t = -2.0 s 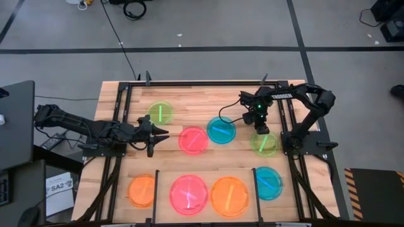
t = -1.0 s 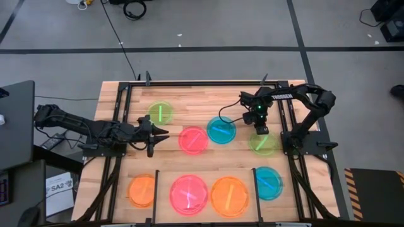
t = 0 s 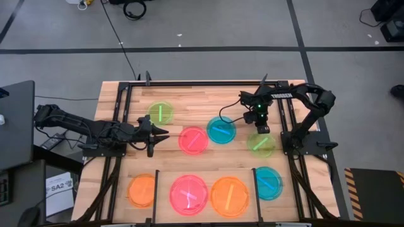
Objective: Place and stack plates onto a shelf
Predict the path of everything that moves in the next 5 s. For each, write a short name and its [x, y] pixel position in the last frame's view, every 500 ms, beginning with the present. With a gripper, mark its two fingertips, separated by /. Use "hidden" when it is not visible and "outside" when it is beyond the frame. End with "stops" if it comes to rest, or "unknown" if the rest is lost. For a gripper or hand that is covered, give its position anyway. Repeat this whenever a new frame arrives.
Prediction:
green translucent plate: [261, 144] [256, 137] [252, 127] [247, 118] [241, 130] [234, 159] [230, 183] [229, 194] stops
robot's right gripper: [259, 131]/[259, 131] [255, 123]/[255, 123] [255, 110]/[255, 110] [251, 99]/[251, 99] [242, 113]/[242, 113] [234, 142]/[234, 142] [230, 167]/[230, 167] [230, 177]/[230, 177] stops

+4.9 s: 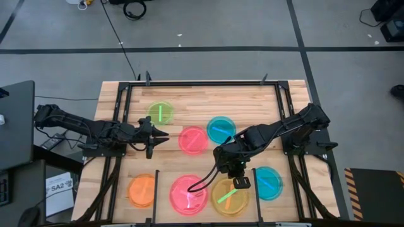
robot's left gripper: [169, 135]/[169, 139] [169, 135]/[169, 139] [169, 136]/[169, 140] [164, 144]/[164, 148] [157, 150]/[157, 153] [149, 155]/[149, 158] [141, 166]/[141, 170] [137, 171]/[138, 175] [137, 174]/[138, 178] stops
robot's right gripper: [230, 180]/[230, 178] [231, 181]/[229, 176] [233, 182]/[231, 175] [240, 170]/[238, 163] [247, 159]/[245, 151] [256, 153]/[254, 147] [254, 155]/[253, 149] [253, 158]/[252, 152] stops

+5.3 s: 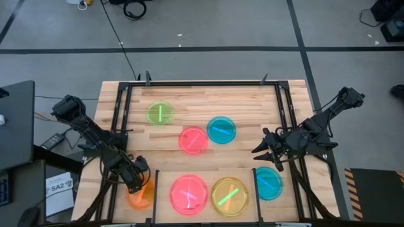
orange translucent plate: [141, 193] [138, 194] [135, 181] [140, 164] [147, 156] [155, 153] [171, 163] [185, 187] [188, 194] stops
robot's left gripper: [137, 179]/[137, 180] [134, 180]/[134, 180] [127, 169]/[127, 169] [127, 153]/[127, 153] [132, 147]/[133, 147] [137, 138]/[138, 138] [161, 150]/[161, 150] [175, 177]/[175, 178] [178, 180]/[178, 180] stops

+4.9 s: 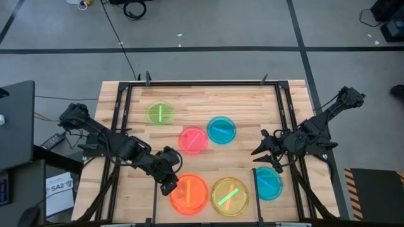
robot's left gripper: [177, 179]/[178, 181] [175, 176]/[177, 180] [180, 165]/[181, 171] [168, 144]/[169, 150] stops
robot's right gripper: [253, 161]/[251, 155] [253, 161]/[251, 155] [253, 161]/[251, 155] [255, 164]/[252, 158] [258, 161]/[256, 156] [264, 160]/[264, 155] [263, 169]/[262, 164] stops

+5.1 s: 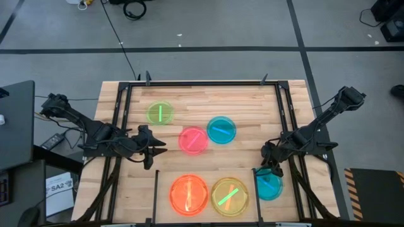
blue translucent plate: [266, 183] [266, 183] [266, 183] [267, 183] [270, 174] [268, 160] [255, 141] [240, 141] [236, 168] [233, 187] [230, 193]
robot's right gripper: [263, 169]/[262, 166] [263, 169]/[263, 167] [263, 168]/[263, 168] [263, 168]/[263, 168] [268, 159]/[268, 158] [270, 147]/[270, 146] [261, 125]/[261, 125] [247, 124]/[247, 123] [236, 145]/[236, 145] [231, 169]/[231, 169] [228, 175]/[228, 175]

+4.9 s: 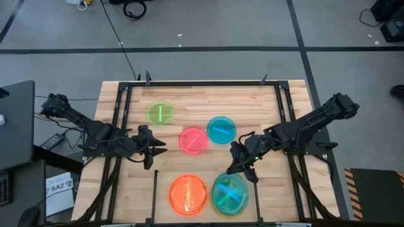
robot's left gripper: [166, 144]/[167, 150] [166, 144]/[167, 150] [166, 144]/[167, 150] [166, 144]/[167, 150] [166, 144]/[167, 150] [166, 143]/[168, 149] [168, 130]/[171, 134] [163, 111]/[166, 113] [148, 100]/[152, 101] stops
robot's right gripper: [228, 174]/[227, 174] [228, 175]/[228, 175] [229, 176]/[229, 175] [230, 177]/[228, 173] [227, 175]/[225, 168] [233, 169]/[230, 162] [243, 143]/[241, 135] [239, 133]/[238, 126] [236, 135]/[236, 128] stops

